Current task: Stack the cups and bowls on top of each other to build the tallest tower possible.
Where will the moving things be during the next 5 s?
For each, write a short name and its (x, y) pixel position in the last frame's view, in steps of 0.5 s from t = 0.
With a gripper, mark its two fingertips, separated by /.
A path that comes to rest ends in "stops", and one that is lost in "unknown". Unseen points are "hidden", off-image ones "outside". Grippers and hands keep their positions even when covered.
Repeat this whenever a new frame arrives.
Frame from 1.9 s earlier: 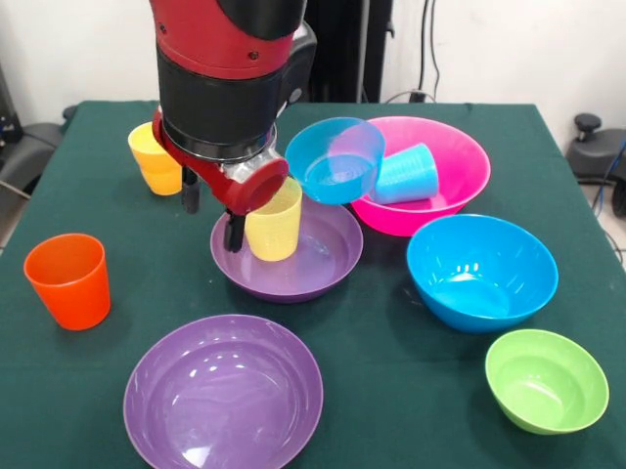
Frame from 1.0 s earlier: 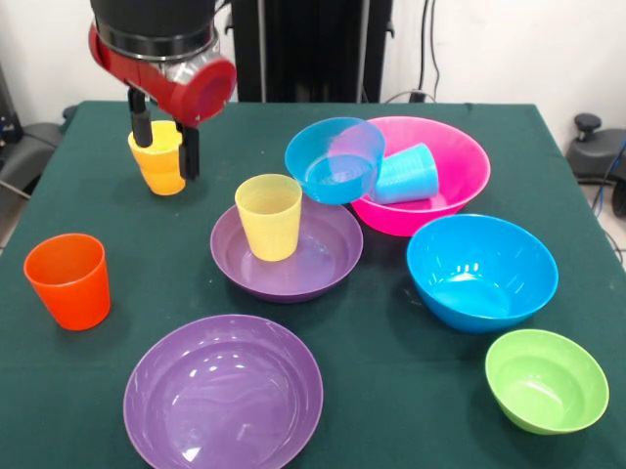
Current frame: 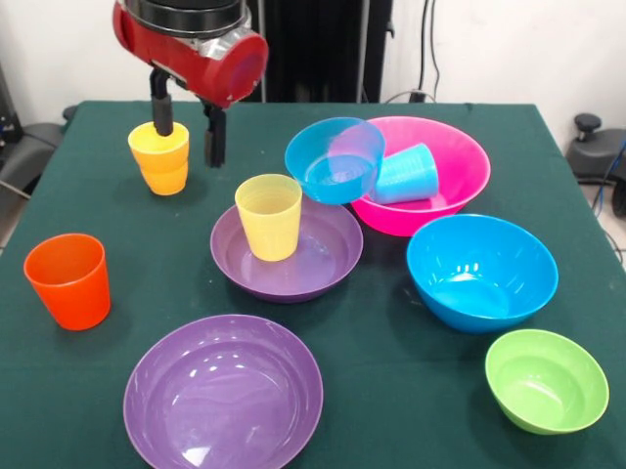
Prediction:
gripper: (215, 166)/(178, 142) (241, 168)/(203, 144) (281, 169)/(241, 147) (322, 171)/(282, 151) (360, 162)/(322, 144) (372, 146)/(335, 128) (357, 144)/(321, 126) (358, 157)/(322, 139) (369, 163)/(334, 145) (372, 169)/(336, 151) (369, 189)/(334, 171)

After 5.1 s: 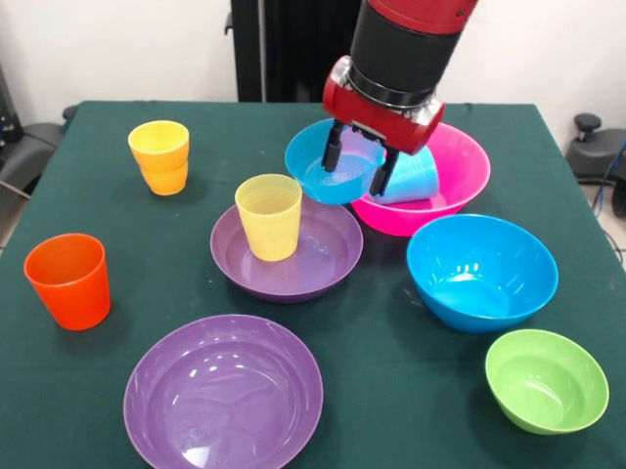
translucent blue bowl: (335, 160) (335, 160) (335, 160) (335, 160) (335, 160) (335, 160) (333, 160) (329, 158) (318, 150) (317, 150) (318, 139)
gripper: (370, 193)/(335, 175) (388, 203)/(354, 185) (387, 196)/(355, 178) (381, 184)/(350, 166) (380, 182)/(349, 164) (376, 186)/(346, 168) (373, 186)/(344, 169) (372, 187)/(343, 170) (357, 179)/(357, 179) stops

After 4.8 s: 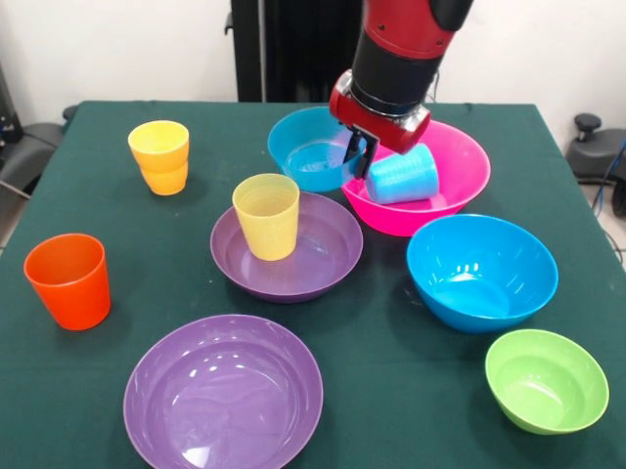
translucent blue bowl: (317, 149) (322, 118) (316, 93) (305, 77) (283, 85) (274, 89) (269, 107) (262, 127) (258, 141) stops
gripper: (355, 177)/(355, 177) (359, 158)/(359, 158) (364, 120)/(364, 120) (353, 106)/(353, 106) (334, 116)/(334, 116) (321, 121)/(321, 121) (320, 138)/(320, 138) (311, 159)/(311, 159) (303, 174)/(303, 174) (303, 183)/(303, 183) (305, 183)/(305, 183)

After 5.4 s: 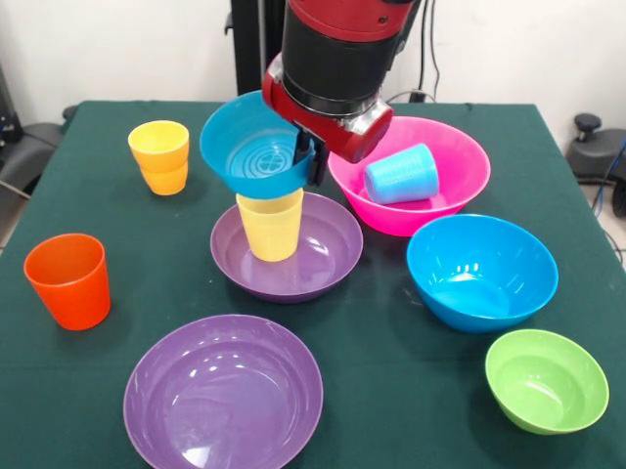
translucent blue bowl: (258, 145) (244, 154) (237, 160) (239, 161) (242, 162) (247, 162) (250, 162) (279, 203) (300, 240) (292, 242) (292, 242)
pale yellow cup: (270, 216) (270, 216) (270, 216) (270, 216) (270, 216) (270, 216) (270, 216) (263, 214) (255, 213) stops
gripper: (306, 182)/(306, 182) (291, 194)/(291, 194) (284, 199)/(284, 199) (285, 199)/(285, 199) (288, 199)/(288, 199) (293, 200)/(293, 200) (297, 200)/(297, 200) (313, 211)/(282, 189) (314, 212)/(281, 188) (314, 212)/(281, 188) (314, 225)/(282, 202)

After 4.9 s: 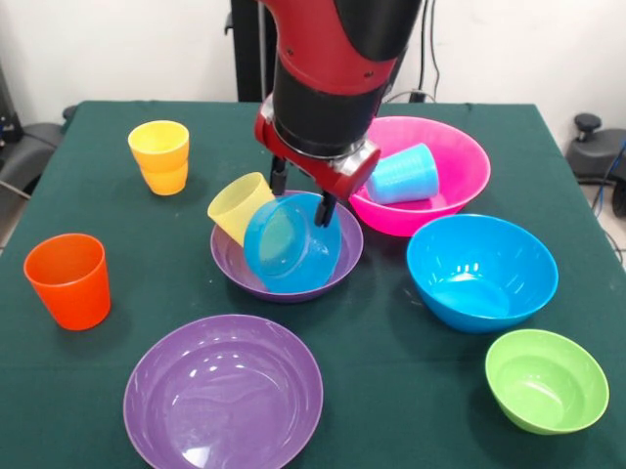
gripper: (314, 221)/(282, 197) (313, 233)/(282, 210) (327, 225)/(296, 201) (333, 198)/(303, 174) (343, 171)/(314, 147) (335, 171)/(307, 148) (327, 175)/(300, 151) (317, 183)/(288, 159) (317, 191)/(287, 165) (318, 184)/(287, 158) (308, 190)/(279, 165)

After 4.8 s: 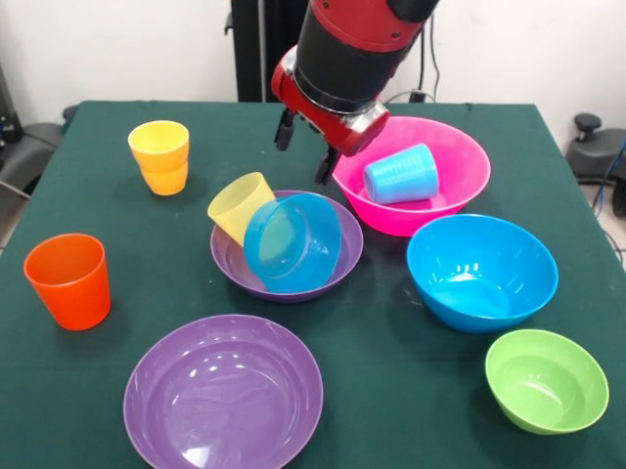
translucent blue bowl: (292, 242) (292, 242) (292, 242) (294, 242) (307, 240) (311, 238) (313, 237) (318, 234) (326, 217) (336, 196) (346, 193)
pale yellow cup: (250, 214) (250, 214) (250, 214) (255, 213) (272, 210) (279, 210) (278, 212) (276, 221) stops
small purple plate: (287, 246) (287, 246) (287, 246) (289, 246) (299, 245) (304, 244) stops
gripper: (316, 179)/(287, 154) (294, 210)/(265, 186) (279, 227)/(251, 203) (287, 235)/(260, 211) (287, 229)/(266, 209) (271, 219)/(271, 219) (271, 219)/(271, 219) (273, 217)/(273, 217) (274, 202)/(274, 202) (284, 186)/(284, 186) (293, 189)/(293, 189)

